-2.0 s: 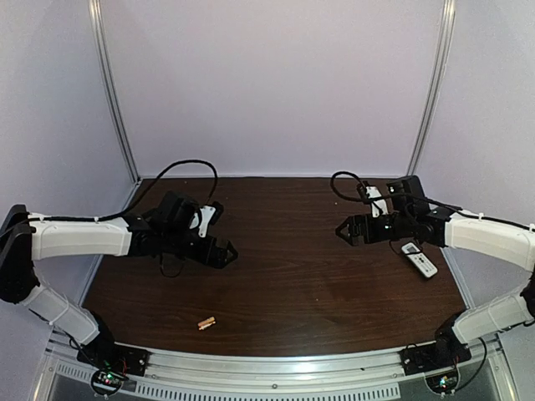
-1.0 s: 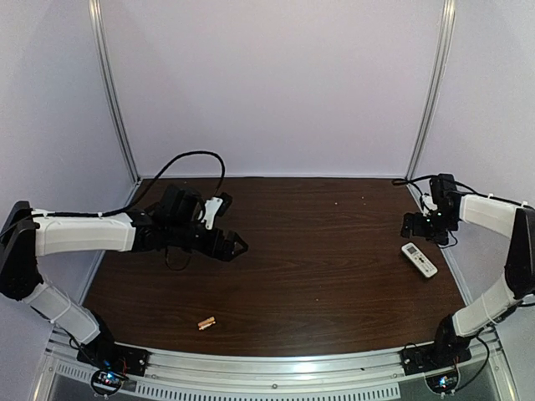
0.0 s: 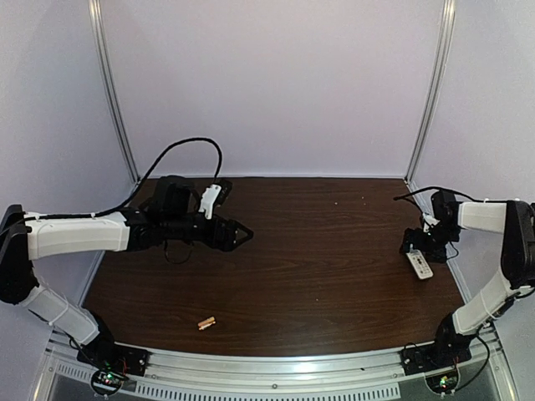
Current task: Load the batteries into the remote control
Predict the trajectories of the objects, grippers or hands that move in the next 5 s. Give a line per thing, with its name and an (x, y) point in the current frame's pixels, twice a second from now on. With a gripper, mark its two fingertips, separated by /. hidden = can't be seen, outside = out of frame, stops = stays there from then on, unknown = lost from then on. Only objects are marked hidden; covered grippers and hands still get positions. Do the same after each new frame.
white remote control: (417, 261) (411, 261) (395, 252) (328, 201) (282, 176) (260, 171) (256, 175) (255, 178) (254, 183) (259, 195) (274, 207)
grey battery cover: hidden hidden hidden hidden hidden hidden hidden hidden (251, 196) (256, 205) (271, 217)
left gripper: (253, 234)/(243, 226) (254, 233)/(244, 224) (254, 233)/(243, 224) (250, 232)/(239, 222) (259, 226)/(254, 209) (265, 220)/(265, 202) (269, 213)/(269, 200) (270, 209)/(270, 201) (268, 211)/(266, 205) (271, 221)/(267, 216) (282, 234)/(278, 229)
right gripper: (421, 257)/(401, 251) (416, 258)/(402, 254) (396, 252)/(388, 248) (320, 200)/(324, 197) (277, 176)/(282, 176) (256, 172)/(262, 173) (252, 177)/(258, 178) (259, 178)/(265, 179) (286, 179)/(291, 178) (291, 191)/(297, 188) (275, 199)/(284, 193)

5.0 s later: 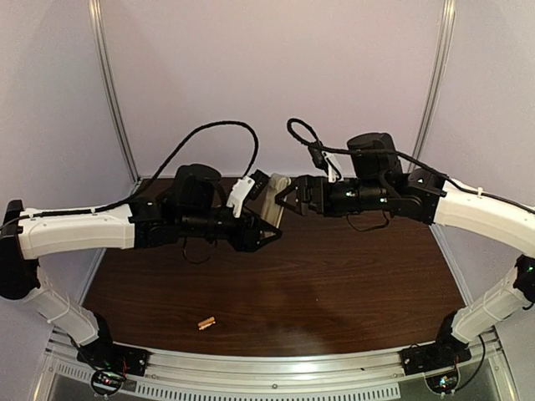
white remote control: (273, 207) (282, 211) (287, 213) (295, 214) (297, 227) (296, 244) (294, 255) stops
grey battery cover: (270, 216) (279, 220) (284, 221) (291, 223) (293, 236) (292, 253) (291, 264) (289, 269) (289, 271) (289, 270) hidden
left gripper: (282, 234)/(278, 229) (290, 237)/(286, 232) (291, 238)/(284, 231) (290, 236)/(274, 225) (271, 254)/(258, 226) (271, 278)/(264, 247) (281, 283)/(278, 261) (286, 286)/(283, 266) (291, 283)/(288, 271) (289, 281)/(287, 272) (288, 279)/(286, 271)
right gripper: (275, 199)/(283, 193) (280, 194)/(286, 190) (284, 194)/(289, 191) (291, 198)/(296, 194) (294, 211)/(299, 207) (292, 227)/(296, 223) (288, 239)/(292, 234) (286, 243)/(290, 239) (285, 245)/(289, 240) (285, 243)/(289, 239) (288, 241)/(292, 237)

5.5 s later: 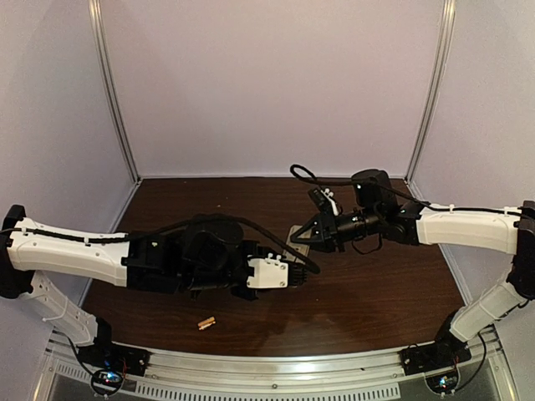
white remote control: (297, 256) (306, 253) (313, 256) (319, 261) (320, 260) stops
orange battery: (206, 322) (206, 322) (206, 322) (206, 322) hidden hidden hidden hidden hidden hidden (230, 277)
orange battery: (207, 325) (207, 325) (207, 325) (207, 325) hidden hidden hidden (231, 281) hidden (232, 280) (232, 279)
left gripper: (287, 278)/(285, 270) (283, 282)/(281, 262) (251, 302)/(247, 285) (211, 326)/(204, 317) (207, 326)/(202, 320) (205, 325)/(201, 321) (212, 313)/(209, 310) (233, 284)/(228, 281) (238, 284)/(232, 281) (233, 282)/(227, 279) (230, 282)/(225, 278)
right gripper: (291, 240)/(295, 236) (303, 238)/(307, 234) (311, 241)/(315, 237) (318, 246)/(322, 242) (319, 245)/(323, 242) (320, 245)/(324, 242) stops

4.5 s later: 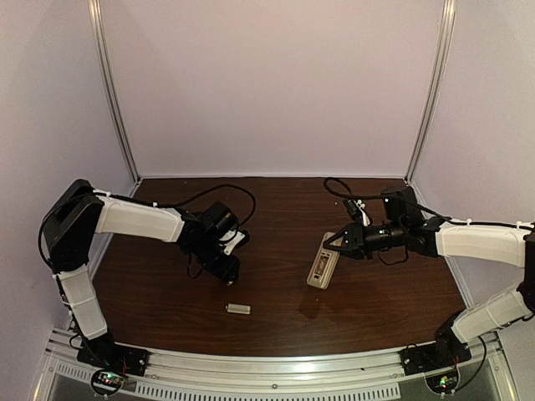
white remote control: (324, 261) (324, 261) (324, 261) (325, 262) (328, 274) (318, 273) (310, 278) (309, 278) stops
orange battery: hidden (230, 277) (228, 273) (227, 271) (227, 263) (280, 269) (298, 278) (299, 281) (299, 284) stops
left gripper: (233, 282)/(227, 279) (230, 282)/(225, 278) (226, 278)/(222, 275) (224, 278)/(221, 274) (226, 269)/(222, 266) (278, 275)/(275, 270) (297, 284)/(293, 279) (298, 287)/(295, 283) stops
right gripper: (324, 246)/(328, 242) (324, 246)/(328, 242) (324, 246)/(328, 242) (324, 248)/(328, 244) (326, 259)/(330, 256) (317, 259)/(321, 256) (310, 263)/(314, 260) (308, 263)/(312, 260) stops

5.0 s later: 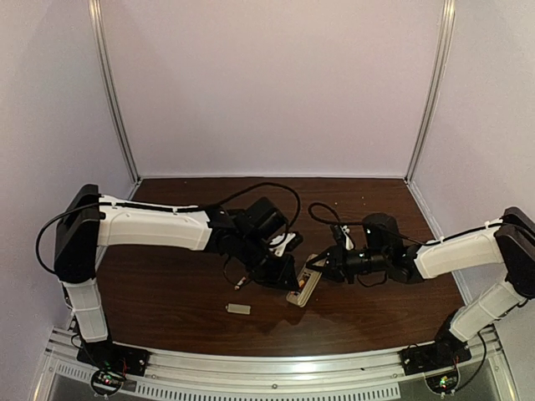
white remote control: (306, 281) (305, 280) (304, 280) (304, 281) (304, 282) (303, 284) (303, 289) (303, 296) stops
orange battery: (298, 287) (298, 287) (297, 287) (297, 287) (297, 288) (297, 291) (297, 297) (297, 307) (297, 312) stops
left gripper: (298, 291)/(295, 287) (301, 289)/(296, 284) (301, 285)/(296, 279) (300, 279)/(295, 273) (296, 282)/(293, 271) (285, 300)/(286, 278) (284, 312)/(286, 288) (291, 319)/(294, 301) (296, 322)/(298, 308) stops
right gripper: (306, 266)/(310, 262) (305, 265)/(310, 262) (305, 265)/(309, 262) (305, 266)/(309, 263) (304, 267)/(308, 264) (301, 268)/(305, 265) (298, 273)/(302, 269) (296, 280)/(300, 276) stops

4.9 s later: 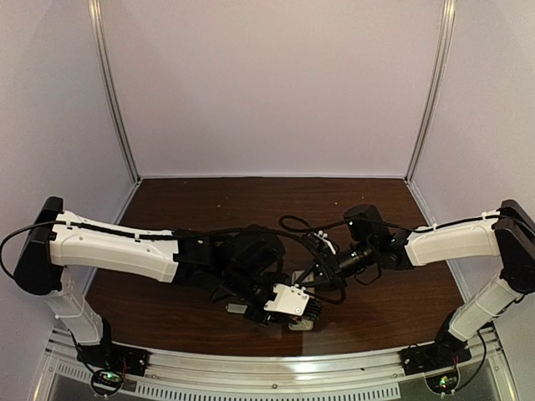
white remote control: (303, 300) (303, 300) (303, 300) (302, 298) (303, 297) (310, 281) (319, 261) (320, 255) (318, 237) (301, 251) (301, 247)
orange battery: (297, 314) hidden hidden hidden (300, 304) (308, 289) (317, 271) (307, 285) (303, 297) (303, 308) (303, 317)
left gripper: (298, 323)/(301, 311) (299, 321)/(302, 310) (301, 319)/(303, 309) (300, 315)/(302, 301) (297, 311)/(300, 291) (280, 292)/(275, 277) (261, 269)/(243, 261) (262, 269)/(244, 261) (283, 257)/(265, 246) (302, 264)/(294, 256) (302, 257)/(296, 252)
right gripper: (295, 284)/(299, 280) (295, 284)/(299, 280) (295, 284)/(299, 280) (295, 282)/(299, 278) (296, 281)/(301, 277) (305, 272)/(309, 267) (315, 260)/(319, 256) (316, 254)/(320, 250) (309, 223)/(314, 220) (294, 236)/(299, 232) (293, 228)/(298, 226)

